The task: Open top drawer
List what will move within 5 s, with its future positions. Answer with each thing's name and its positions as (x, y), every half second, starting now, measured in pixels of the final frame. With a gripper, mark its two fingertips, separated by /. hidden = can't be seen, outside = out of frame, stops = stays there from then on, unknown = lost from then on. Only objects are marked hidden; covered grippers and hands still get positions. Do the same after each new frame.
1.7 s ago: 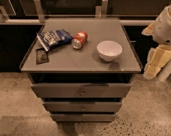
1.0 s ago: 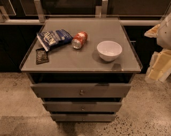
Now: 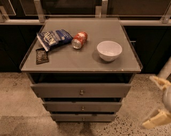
white gripper with yellow fingers: (150, 77)/(141, 126) (145, 89)/(136, 130) (141, 100)/(131, 133) (135, 104)/(124, 133) (125, 95)/(114, 125) (115, 86)/(103, 117) (113, 83)/(100, 114) (113, 84)/(100, 113) (112, 81)/(98, 109) (111, 77)/(97, 103) (110, 76)/(96, 100)

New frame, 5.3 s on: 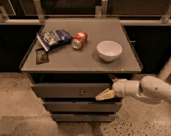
gray drawer with metal knob: (81, 88) (81, 88) (81, 88) (81, 89) (81, 91) (81, 91) stops
white gripper with yellow fingers: (108, 75)/(96, 99) (107, 73)/(95, 97) (107, 75)/(95, 99) (107, 76)/(96, 102) (108, 77)/(98, 104) (109, 82)/(104, 113) (110, 87)/(110, 121) (112, 89)/(115, 126) (112, 86)/(113, 122) (107, 83)/(109, 118) (102, 81)/(104, 113)

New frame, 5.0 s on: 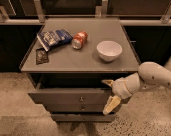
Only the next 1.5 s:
white gripper with yellow fingers: (102, 81)/(104, 113) (100, 84)/(103, 117) (99, 86)/(103, 120) (100, 88)/(106, 122)

